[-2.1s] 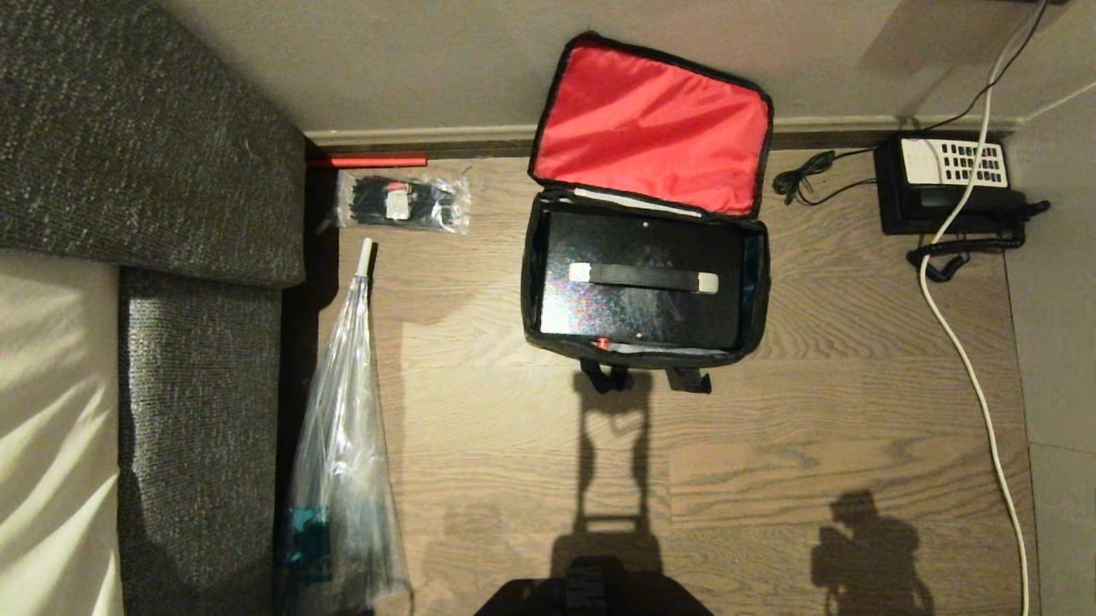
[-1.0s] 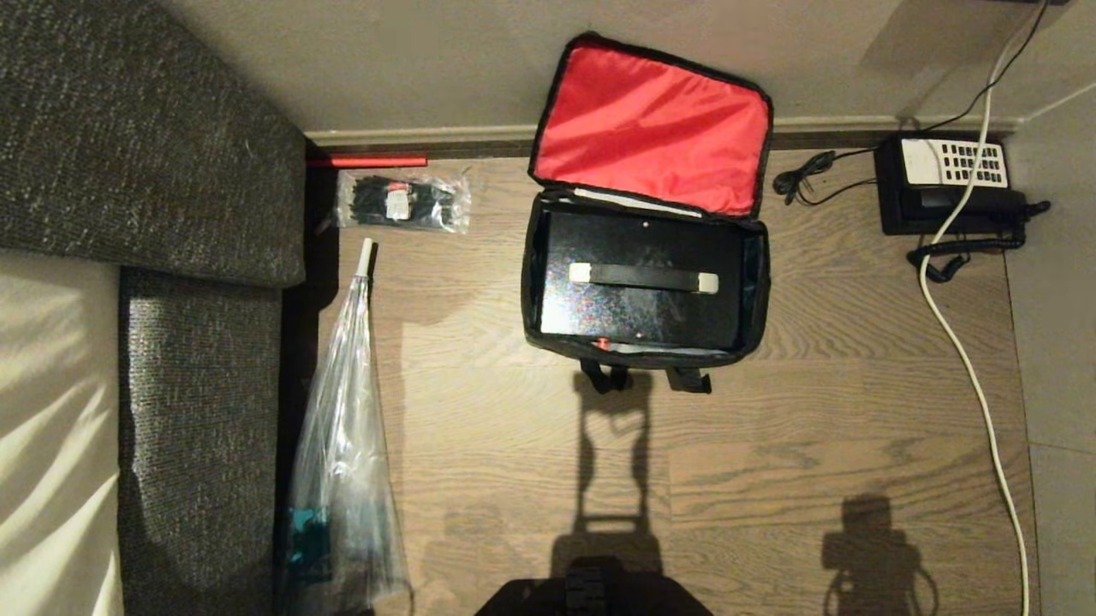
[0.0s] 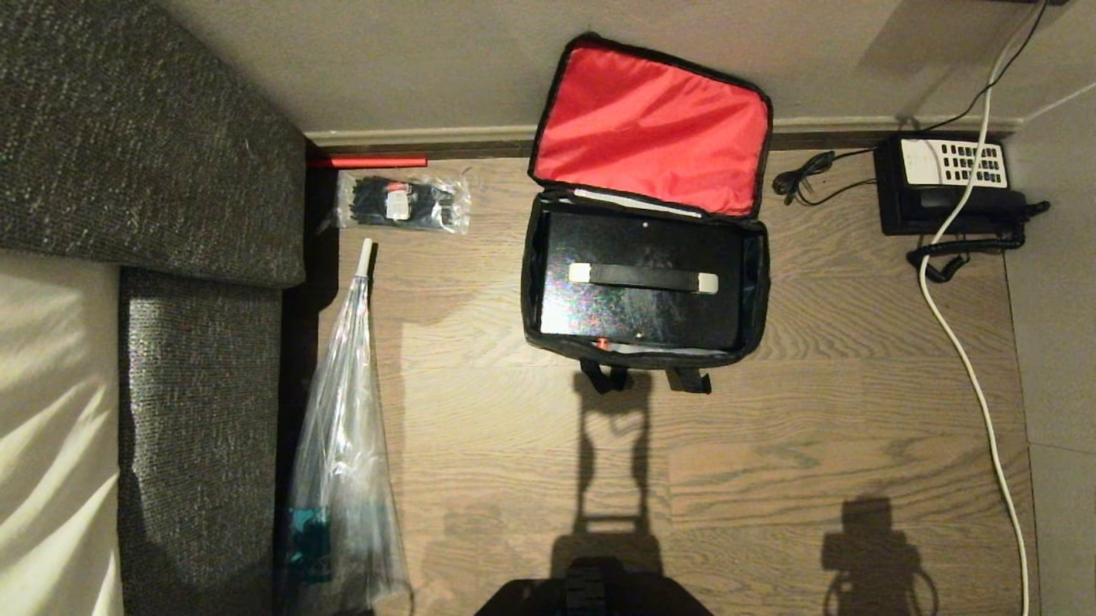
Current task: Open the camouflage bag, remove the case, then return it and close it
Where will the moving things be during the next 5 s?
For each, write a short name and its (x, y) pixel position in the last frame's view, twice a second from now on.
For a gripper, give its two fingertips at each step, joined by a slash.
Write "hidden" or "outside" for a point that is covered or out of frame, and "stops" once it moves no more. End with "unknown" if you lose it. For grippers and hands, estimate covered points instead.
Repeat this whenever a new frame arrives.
robot's right gripper: outside outside outside outside outside outside outside outside outside (875, 344)/(876, 343) (701, 325)/(738, 304)

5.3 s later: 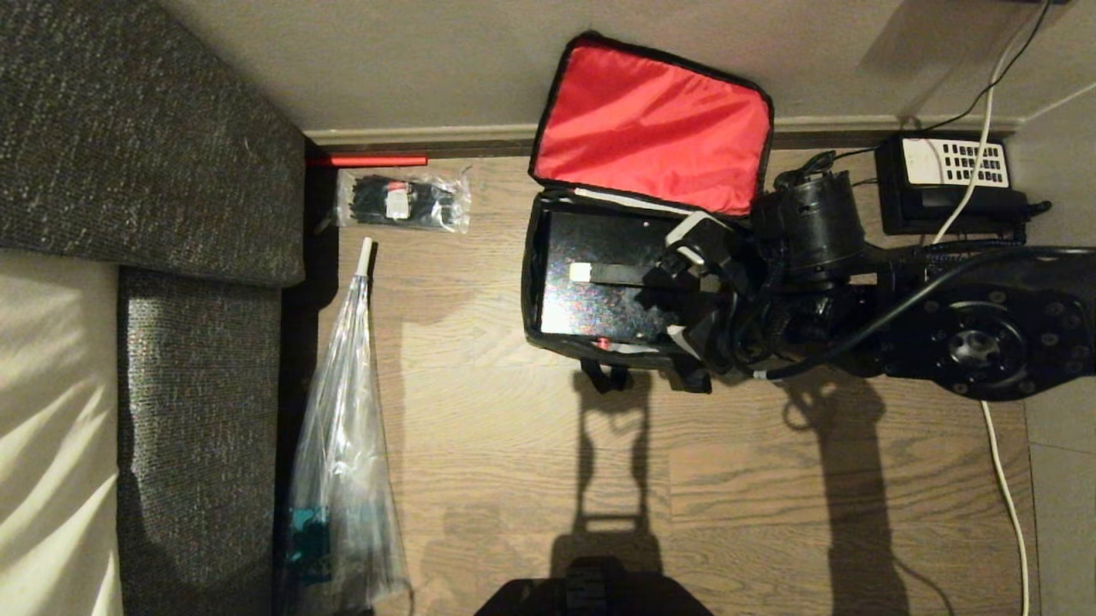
black case with handle: (642, 279) (642, 279) (642, 279) (642, 279) (642, 279) (642, 279) (643, 274) (644, 262) stops
robot's right gripper: (675, 319)/(725, 274) (679, 314)/(734, 250) (667, 295)/(708, 218) (664, 291)/(697, 215) (649, 302)/(686, 234) (653, 295)/(687, 231) (654, 272)/(688, 212) (659, 256)/(697, 199) (649, 270)/(691, 219) (641, 261)/(671, 207) (641, 264)/(663, 209)

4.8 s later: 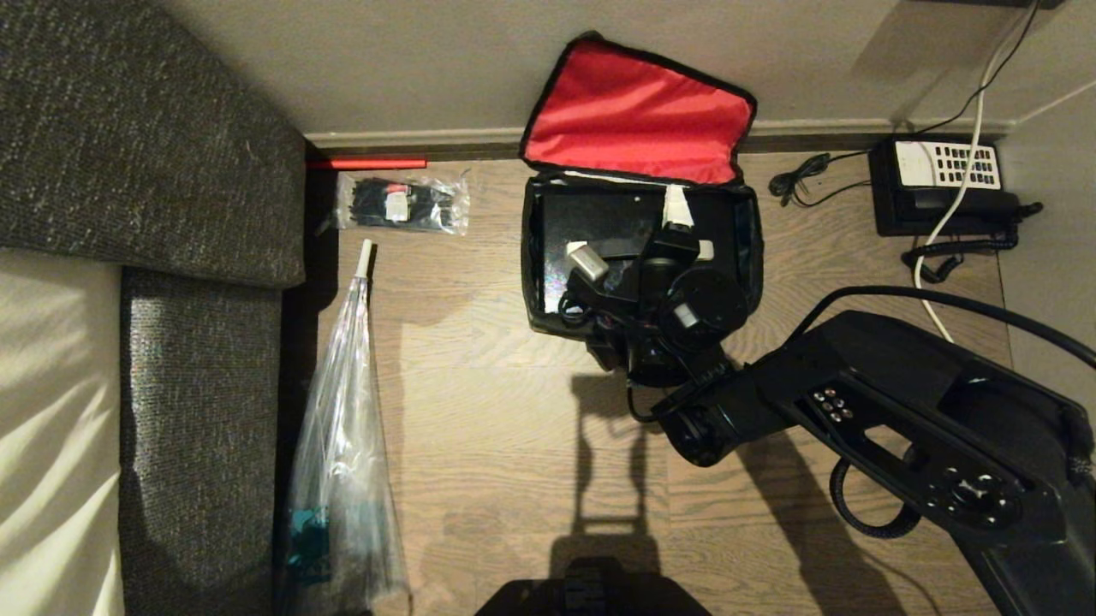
black case with handle: (641, 255) (641, 255) (641, 255) (641, 255) (641, 250) (644, 241) (647, 233) (649, 228) (656, 221) (663, 219) (647, 248)
robot's right gripper: (638, 265)/(661, 209) (645, 266)/(660, 227) (643, 266)/(644, 263) (641, 260)/(643, 257) (645, 235)/(647, 232) (644, 201)/(645, 197) (661, 181)/(664, 176) (663, 171)/(666, 166) (673, 155)/(676, 150) (680, 155)/(683, 150) (657, 206)/(660, 201)

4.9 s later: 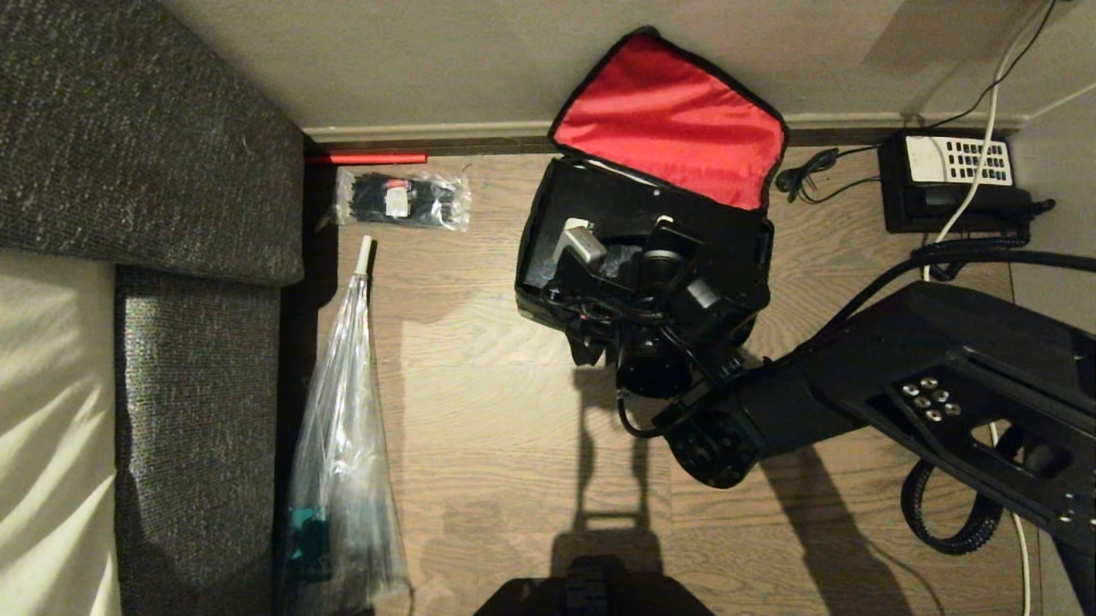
camouflage bag with red-lined lid: (651, 202) (651, 208) (640, 218) (639, 220) (640, 220) (641, 219) (642, 217) (646, 216) stops
black case with handle: (647, 246) (646, 259) (634, 274) (629, 278) (630, 276) (632, 273) (634, 270) (638, 269) (644, 265) (656, 242) (660, 221)
robot's right gripper: (659, 200)/(662, 196) (652, 223)/(655, 219) (639, 248)/(642, 245) (622, 290)/(642, 255) (625, 295)/(648, 253) (645, 270)/(670, 225) (656, 266)/(674, 234) (652, 257)/(655, 252) (659, 235)/(662, 230) (668, 177)/(671, 170) (691, 153)/(696, 144)

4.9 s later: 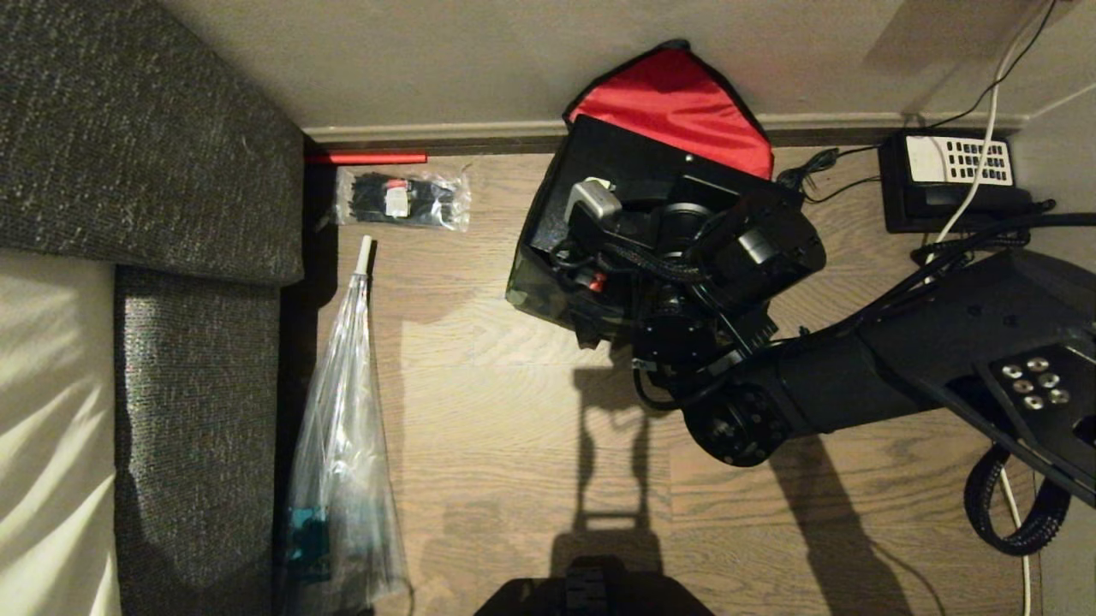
camouflage bag with red-lined lid: (649, 210) (660, 203) (685, 202) (661, 210) (659, 227) (658, 235) stops
black case with handle: (658, 222) (675, 208) (705, 188) (680, 205) (659, 245) (649, 266) stops
robot's right gripper: (689, 153)/(694, 145) (714, 138)/(720, 129) (746, 118)/(754, 108) (720, 141)/(727, 132) (677, 198)/(683, 191) (668, 215)/(669, 213) (686, 200)/(688, 198) (665, 241)/(665, 240) (636, 283)/(654, 253) (643, 296)/(674, 248) (657, 284)/(690, 235)

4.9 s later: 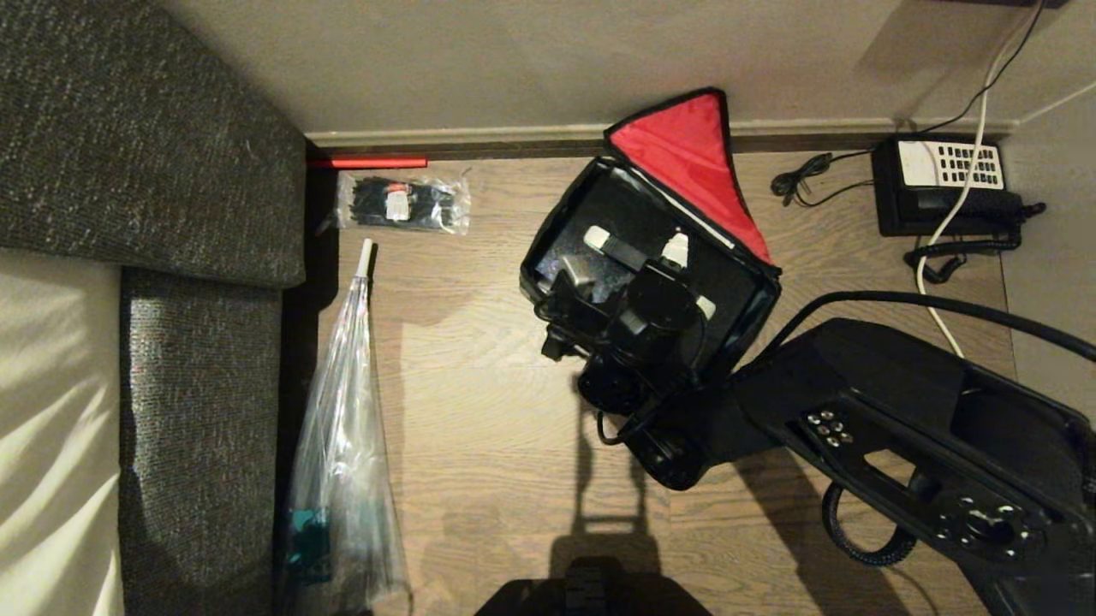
black case with handle: (651, 274) (656, 265) (662, 256) (657, 262) (648, 269) (645, 268) (664, 245) (683, 222) (715, 199) (769, 180) (854, 177)
robot's right gripper: (652, 288)/(686, 238) (673, 272)/(707, 225) (692, 262)/(728, 222) (698, 258)/(707, 249) (687, 248)/(692, 243) (670, 222)/(675, 215) (697, 178)/(703, 170) (724, 138)/(732, 129) (766, 106)/(775, 94) (847, 74)/(860, 60) (965, 70)/(980, 56)

